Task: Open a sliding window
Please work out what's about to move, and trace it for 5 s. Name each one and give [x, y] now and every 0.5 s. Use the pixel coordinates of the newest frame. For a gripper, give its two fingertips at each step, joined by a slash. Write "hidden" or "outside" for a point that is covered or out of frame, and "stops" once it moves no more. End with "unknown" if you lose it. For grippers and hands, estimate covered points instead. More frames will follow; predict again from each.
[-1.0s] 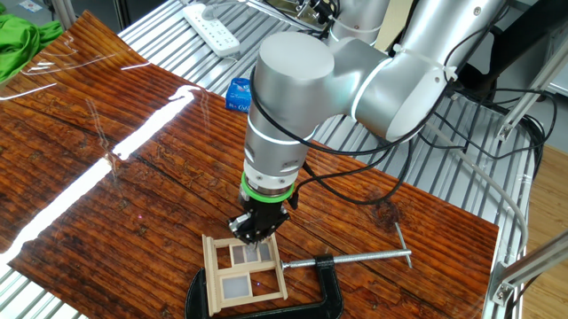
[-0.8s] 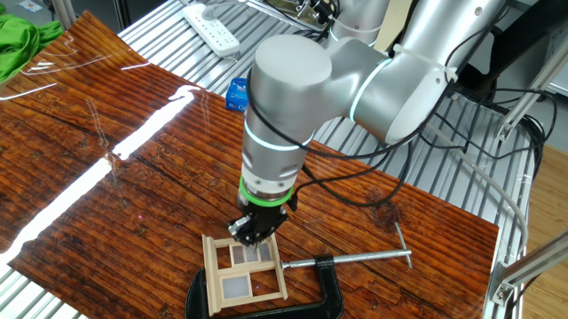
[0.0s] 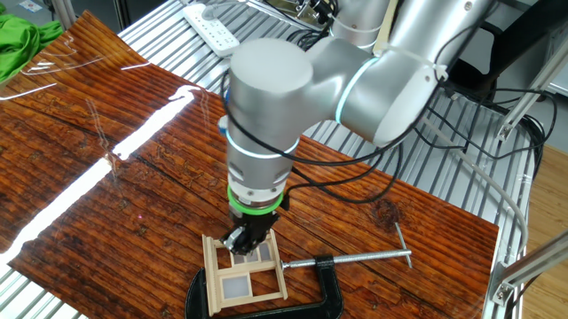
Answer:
gripper: [249, 252]/[249, 252] [246, 255]/[246, 255] [243, 260]/[243, 260] [236, 265]/[236, 265] [228, 265]/[228, 265] [225, 263]/[225, 263] [225, 260]/[225, 260] [223, 260]/[223, 260] [225, 258]/[225, 258] [228, 255]/[228, 255] [230, 255]/[230, 255]

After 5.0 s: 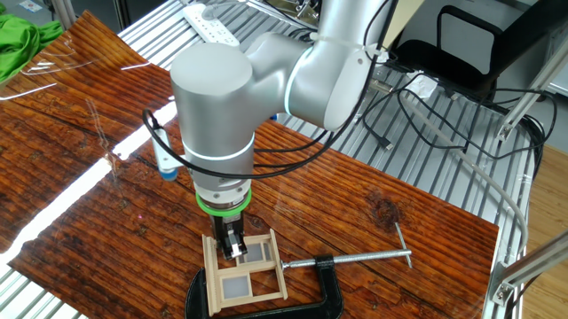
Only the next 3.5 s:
gripper: [231, 255]/[231, 255] [235, 255]/[235, 255] [238, 254]/[238, 254] [238, 254]/[238, 254] [233, 254]/[233, 254] [226, 254]/[226, 254] [218, 253]/[218, 253] [215, 252]/[215, 252]

